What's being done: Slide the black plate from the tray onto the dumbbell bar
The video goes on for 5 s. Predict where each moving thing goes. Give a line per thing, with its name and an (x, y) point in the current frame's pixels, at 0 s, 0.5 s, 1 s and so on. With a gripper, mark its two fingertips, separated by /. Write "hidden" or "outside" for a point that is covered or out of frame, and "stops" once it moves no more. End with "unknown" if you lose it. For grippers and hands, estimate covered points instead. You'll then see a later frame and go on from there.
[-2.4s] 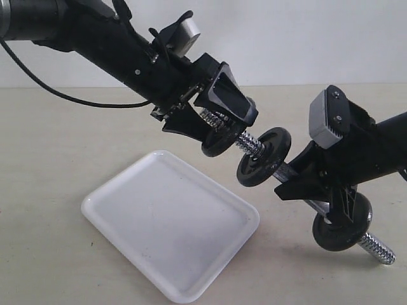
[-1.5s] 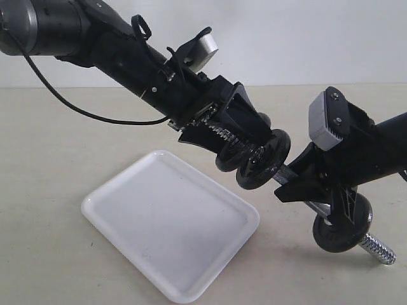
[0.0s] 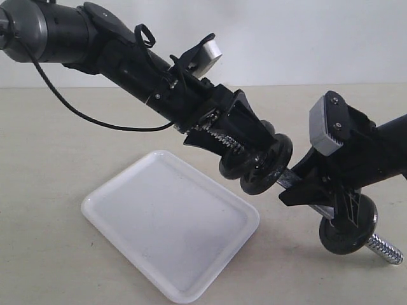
black weight plate: (247, 150) (258, 151) (268, 153) (279, 154) (280, 145) (280, 135) (273, 134) (248, 142) (236, 136) (220, 130) (199, 131)
chrome dumbbell bar with plates: (305, 190) (311, 188) (317, 187) (323, 185) (321, 182) (319, 180) (312, 179) (295, 179) (283, 169) (266, 158) (245, 158)
robot's left gripper: (238, 157)/(272, 149) (253, 140)/(288, 126) (257, 123)/(283, 112) (263, 119)/(267, 118) (242, 116)/(243, 116) (233, 90)/(234, 91) (227, 52)/(229, 52) (224, 38)/(226, 38) (222, 29)/(224, 30) stops
robot's right gripper: (277, 201)/(279, 187) (314, 240)/(309, 224) (314, 235)/(310, 219) (301, 192)/(305, 179) (295, 151)/(305, 146) (292, 154)/(302, 150) (290, 165)/(299, 163) (263, 171)/(272, 167) (250, 161)/(257, 157) (237, 152)/(244, 148) (215, 154)/(223, 150)

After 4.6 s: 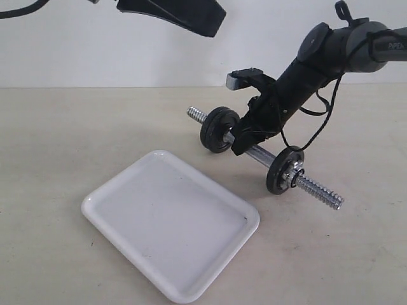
black weight plate: (217, 128) (194, 132) (196, 130) (194, 131) (190, 135) (184, 139) stops
chrome dumbbell bar with plates: (262, 156) (241, 159) (242, 158) (242, 159) (237, 163) (231, 168) stops
robot's left gripper: (222, 29)/(224, 30) (221, 31)/(223, 31) (221, 31)/(223, 31) (221, 31)/(222, 31) (221, 31)/(222, 31) (221, 31)/(222, 31) (209, 43)/(211, 43) (163, 32)/(165, 33) outside outside outside
robot's right gripper: (235, 152)/(242, 148) (214, 155)/(222, 151) (215, 154)/(223, 150) (215, 154)/(223, 150) (203, 141)/(218, 134) (203, 141)/(219, 134) (220, 119)/(228, 115) (286, 39)/(286, 39) outside stops

